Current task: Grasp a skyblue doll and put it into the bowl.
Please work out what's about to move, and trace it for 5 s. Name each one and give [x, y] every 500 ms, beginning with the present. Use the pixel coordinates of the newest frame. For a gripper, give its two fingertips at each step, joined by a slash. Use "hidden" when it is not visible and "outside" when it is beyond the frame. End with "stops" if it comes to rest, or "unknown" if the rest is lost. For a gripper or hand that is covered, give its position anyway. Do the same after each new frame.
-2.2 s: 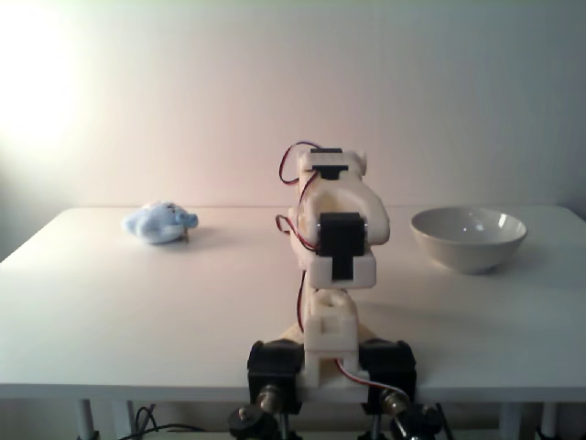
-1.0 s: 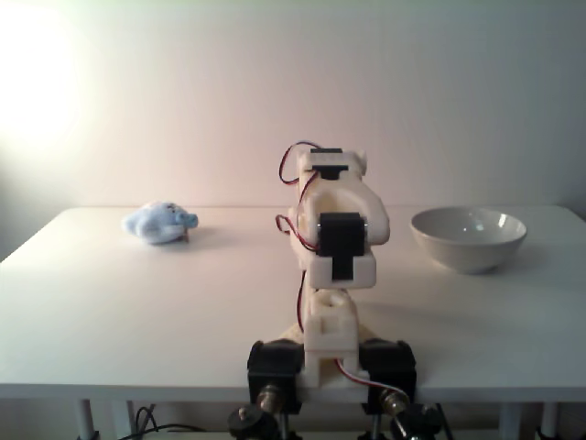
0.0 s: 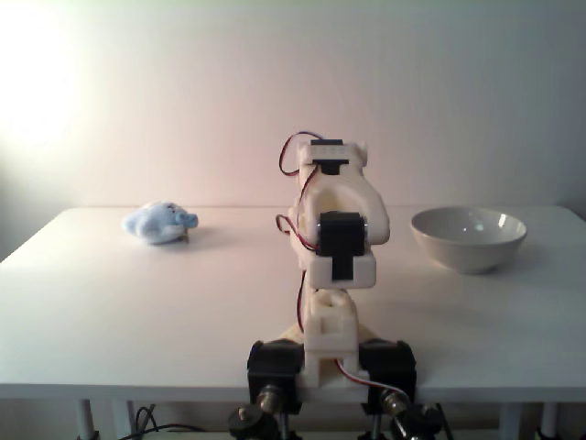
white robot gripper: [311, 258]/[319, 258] [312, 197]/[320, 197] [311, 146]/[320, 147] [267, 128]/[315, 137] [230, 87]/[309, 109] [216, 55]/[300, 80] [201, 68]/[283, 91] [175, 95]/[260, 124] [146, 132]/[227, 158] [129, 164]/[206, 186] [120, 193]/[193, 211]

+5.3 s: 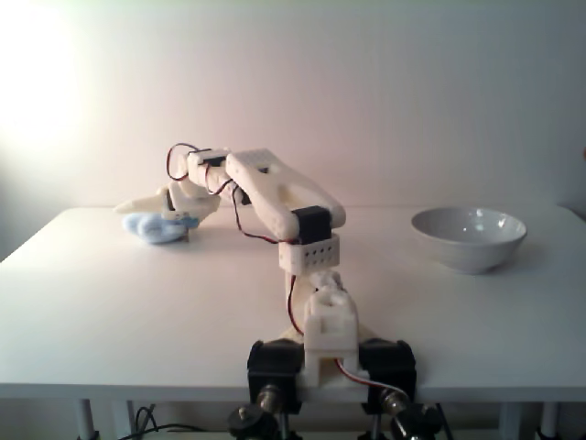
sky-blue plush doll: [160, 223] [170, 221] [179, 219] [204, 194] [230, 156] [246, 104] hidden [421, 51] [454, 93] [462, 138] [470, 184]
white robot gripper: [114, 210]/[186, 225] [137, 214]/[184, 223] [160, 217]/[182, 221] [189, 195]/[205, 198] [218, 158]/[233, 161] [251, 94]/[266, 95] [334, 47]/[350, 48] [411, 68]/[426, 69] [446, 112]/[462, 113] [453, 157]/[469, 158] [459, 202]/[476, 204]

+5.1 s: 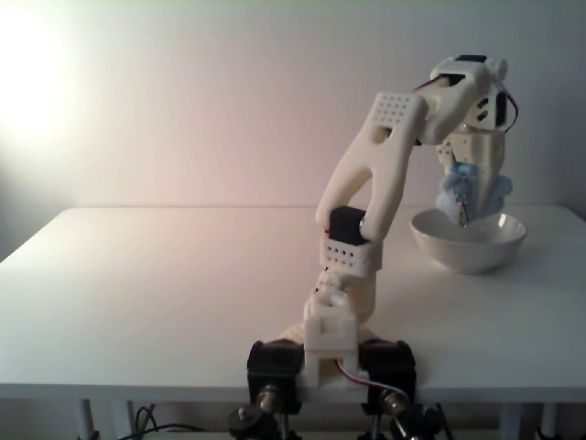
sky-blue plush doll: [472, 193] [467, 193] [465, 198] [468, 224] [470, 235] stops
white robot gripper: [461, 211]/[478, 213] [445, 205]/[479, 213] [429, 195]/[481, 212] [414, 165]/[483, 205] [432, 153]/[472, 167] [388, 101]/[398, 102] [330, 63]/[338, 63] [313, 69]/[321, 69] [312, 131]/[321, 131] [311, 190]/[319, 190] [311, 243]/[318, 243]

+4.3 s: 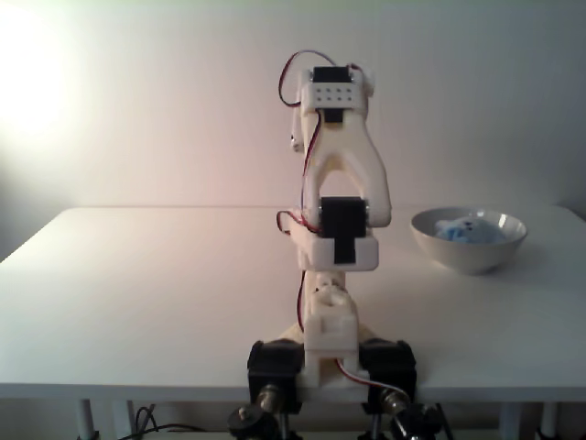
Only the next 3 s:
white robot gripper: [311, 169]/[320, 169] [311, 222]/[318, 222] [310, 257]/[318, 257] [310, 265]/[318, 265] [310, 273]/[318, 273] [310, 278]/[318, 278] [310, 278]/[318, 278]

